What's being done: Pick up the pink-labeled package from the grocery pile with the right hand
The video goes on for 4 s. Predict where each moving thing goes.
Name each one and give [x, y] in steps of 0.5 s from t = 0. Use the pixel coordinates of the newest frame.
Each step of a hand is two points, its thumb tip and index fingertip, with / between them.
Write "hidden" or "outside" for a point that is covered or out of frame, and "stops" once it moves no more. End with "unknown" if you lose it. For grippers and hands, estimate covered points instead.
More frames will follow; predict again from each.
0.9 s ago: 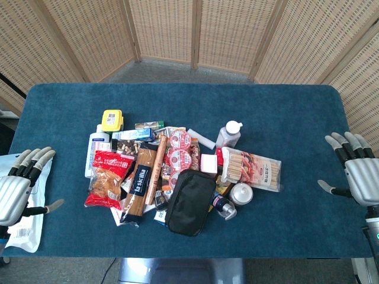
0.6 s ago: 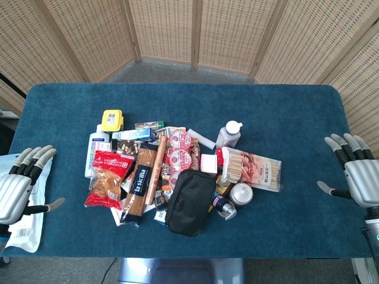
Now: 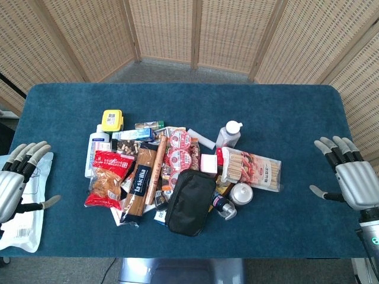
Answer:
pink-labeled skewer package: [251, 169] [251, 169] [251, 169] [251, 169] [250, 169] [249, 167] [254, 162] [271, 161] [277, 146]
white pump bottle: [228, 136] [228, 136] [228, 136] [228, 136] [228, 136] [228, 135] [225, 129] [218, 120] [216, 118]
left robot hand: [60, 196]/[50, 146] [61, 205]/[52, 155] [59, 209]/[49, 159] [56, 211]/[44, 161] [51, 213]/[37, 163] [44, 216]/[26, 166] [42, 215]/[24, 165] [49, 213]/[34, 164] [57, 212]/[44, 162]
right robot hand: [310, 186]/[314, 141] [296, 192]/[298, 151] [276, 193]/[273, 155] [264, 191]/[258, 155] [258, 189]/[250, 155] [251, 181]/[242, 149] [253, 171]/[248, 146] [270, 172]/[265, 146] [276, 160]/[271, 128]

